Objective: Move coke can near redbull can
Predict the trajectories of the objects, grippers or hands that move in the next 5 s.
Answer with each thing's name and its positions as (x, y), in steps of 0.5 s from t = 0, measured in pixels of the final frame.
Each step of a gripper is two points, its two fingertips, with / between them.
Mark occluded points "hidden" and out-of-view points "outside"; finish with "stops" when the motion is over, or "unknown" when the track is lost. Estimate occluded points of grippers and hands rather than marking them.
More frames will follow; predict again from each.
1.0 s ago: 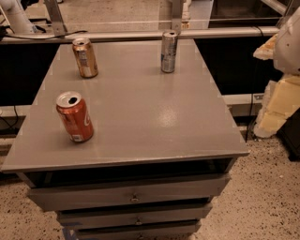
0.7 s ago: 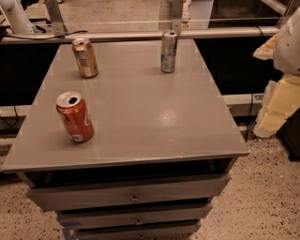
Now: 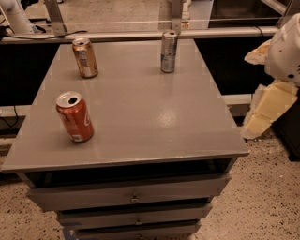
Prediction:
red coke can: (75, 117) (75, 117) (75, 117) (75, 117) (75, 117) (75, 117) (75, 117) (65, 111) (63, 106) (80, 101) (111, 95)
robot gripper: (246, 135)/(246, 59) (206, 150)/(217, 83) (162, 164)/(184, 105) (146, 154)/(173, 99) (131, 148)/(159, 94) (103, 140)/(132, 87) (64, 135)/(94, 85) (48, 134)/(77, 90) (45, 123)/(66, 96) (64, 116)/(84, 92) (95, 112)/(115, 87)

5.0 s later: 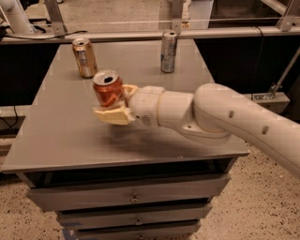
red coke can: (111, 95) (134, 90) (158, 84) (185, 76) (218, 64) (209, 67) (203, 67) (197, 65) (195, 65) (194, 64) (193, 63)
robot gripper: (95, 112)/(115, 87) (118, 105)/(140, 82) (141, 99)/(164, 77) (167, 90)/(192, 70) (199, 75)/(225, 60) (193, 76)/(216, 63) (188, 75)/(210, 63) (183, 74)/(204, 62) (181, 74)/(202, 61) (180, 73)/(201, 61) (179, 74)/(203, 59)

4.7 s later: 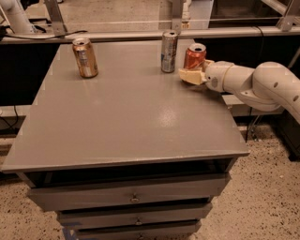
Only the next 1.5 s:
robot gripper: (180, 73)/(201, 60) (178, 75)/(204, 58) (177, 78)/(207, 56) (176, 80)/(209, 55)

